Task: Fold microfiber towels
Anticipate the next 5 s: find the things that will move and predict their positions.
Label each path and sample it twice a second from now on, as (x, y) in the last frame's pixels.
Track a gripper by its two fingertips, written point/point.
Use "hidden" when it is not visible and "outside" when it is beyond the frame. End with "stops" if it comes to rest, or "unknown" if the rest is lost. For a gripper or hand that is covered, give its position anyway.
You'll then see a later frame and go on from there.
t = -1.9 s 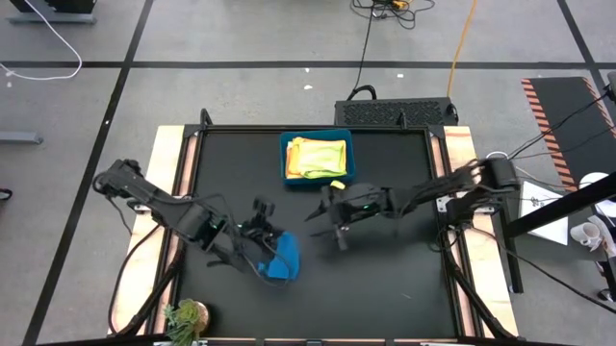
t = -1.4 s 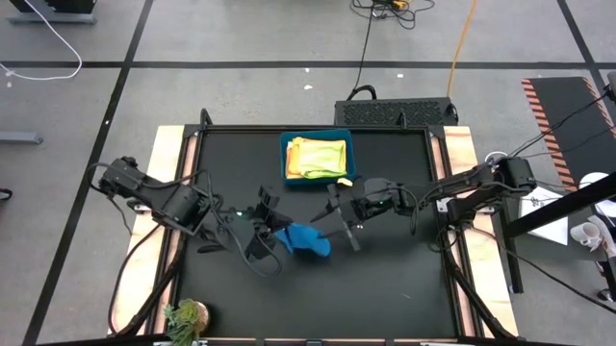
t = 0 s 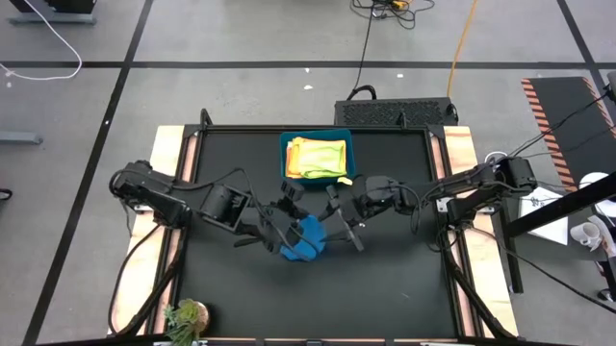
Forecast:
blue microfiber towel: (304, 238) (309, 231) (304, 223) (306, 222) (303, 224) (317, 254) (323, 258) (325, 244) (326, 237) (327, 240) (327, 244)
left gripper: (309, 215)/(309, 212) (302, 204)/(302, 201) (298, 200)/(298, 197) (298, 199)/(298, 196) (291, 200)/(291, 197) (282, 238)/(282, 235) (283, 240)/(283, 237) (288, 219)/(288, 216) (291, 210)/(291, 208) (289, 220)/(289, 217) (287, 235)/(287, 232)
right gripper: (321, 240)/(315, 222) (325, 248)/(321, 229) (330, 245)/(319, 230) (329, 241)/(324, 225) (333, 236)/(331, 232) (364, 250)/(363, 247) (369, 240)/(368, 237) (357, 214)/(356, 211) (352, 204)/(351, 202) (357, 220)/(356, 218) (365, 238)/(365, 235)

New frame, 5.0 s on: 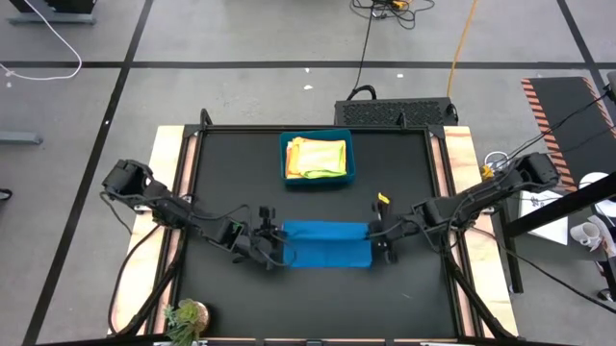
left gripper: (287, 235)/(287, 232) (292, 256)/(292, 253) (292, 257)/(293, 247) (297, 248)/(297, 239) (315, 246)/(316, 237) (328, 239)/(329, 228) (341, 232)/(343, 218) (346, 233)/(348, 221) (346, 232)/(348, 226) (347, 228)/(347, 225) (344, 224)/(344, 221)
right gripper: (365, 238)/(365, 235) (367, 253)/(367, 250) (367, 251)/(364, 241) (362, 225)/(363, 218) (369, 233)/(369, 224) (363, 231)/(362, 224) (357, 229)/(355, 225) (353, 228)/(351, 225) (352, 227)/(350, 224) (353, 229)/(352, 224) (356, 239)/(357, 226)

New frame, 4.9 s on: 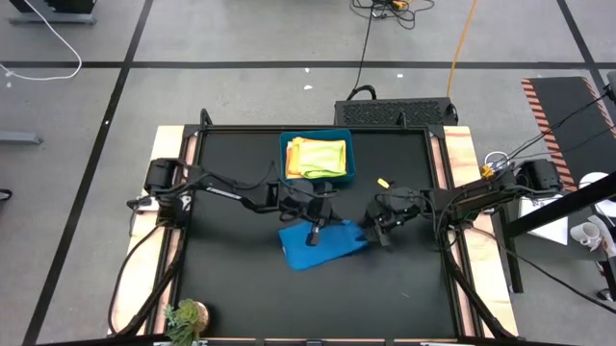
blue microfiber towel: (320, 243) (318, 240) (327, 243) (340, 263) (331, 259) (327, 235) (326, 230) (325, 236) (323, 237) stops
left gripper: (345, 225)/(345, 222) (339, 222)/(339, 219) (329, 230)/(329, 227) (317, 253)/(317, 250) (314, 236)/(314, 234) (312, 206)/(312, 203) (309, 211)/(309, 208) (307, 234)/(307, 231) (307, 250)/(309, 245) (306, 256)/(310, 249) (312, 244)/(312, 232)
right gripper: (356, 239)/(357, 225) (357, 239)/(356, 232) (362, 244)/(361, 241) (368, 258)/(367, 256) (360, 241)/(359, 239) (352, 211)/(352, 208) (349, 214)/(349, 211) (348, 233)/(347, 230) (347, 243)/(345, 236) (348, 243)/(344, 230) (341, 225)/(340, 213)

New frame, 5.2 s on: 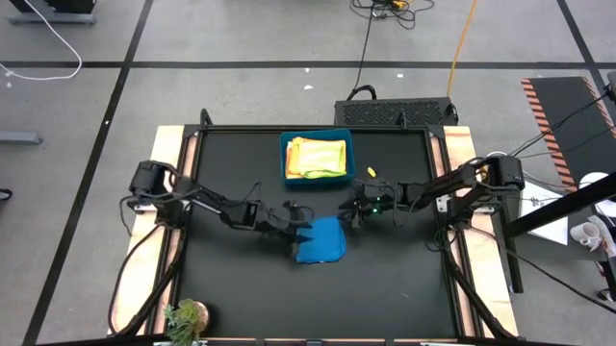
blue microfiber towel: (321, 240) (321, 240) (320, 240) (320, 240) (318, 229) (314, 204) (314, 189) (317, 173) (317, 170) stops
left gripper: (314, 239)/(313, 226) (314, 236)/(312, 223) (315, 231)/(314, 219) (314, 229)/(313, 219) (310, 221)/(308, 211) (309, 196)/(307, 191) (311, 180)/(309, 178) (313, 165)/(311, 161) (314, 162)/(312, 158) (313, 159)/(311, 156) (313, 155)/(311, 152)
right gripper: (338, 217)/(338, 207) (334, 220)/(333, 211) (332, 223)/(332, 218) (331, 223)/(331, 220) (334, 213)/(334, 211) (337, 192)/(337, 189) (340, 181)/(340, 178) (339, 164)/(339, 161) (340, 163)/(340, 160) (339, 160)/(339, 157) (339, 155)/(339, 152)

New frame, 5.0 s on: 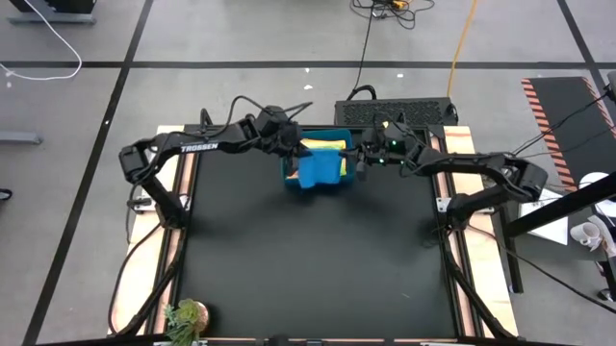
blue microfiber towel: (320, 167) (321, 158) stops
left gripper: (313, 155)/(311, 152) (308, 145)/(307, 141) (301, 157)/(307, 142) (292, 140)/(293, 136) (260, 177)/(260, 175) (233, 185)/(233, 184) (228, 192)/(228, 189) (239, 201)/(239, 198) (242, 204)/(242, 202) stops
right gripper: (339, 155)/(339, 152) (342, 145)/(342, 141) (342, 142)/(345, 136) (357, 139)/(358, 136) (389, 174)/(389, 170) (397, 187)/(397, 185) (395, 204)/(395, 202) (391, 195)/(391, 193) stops

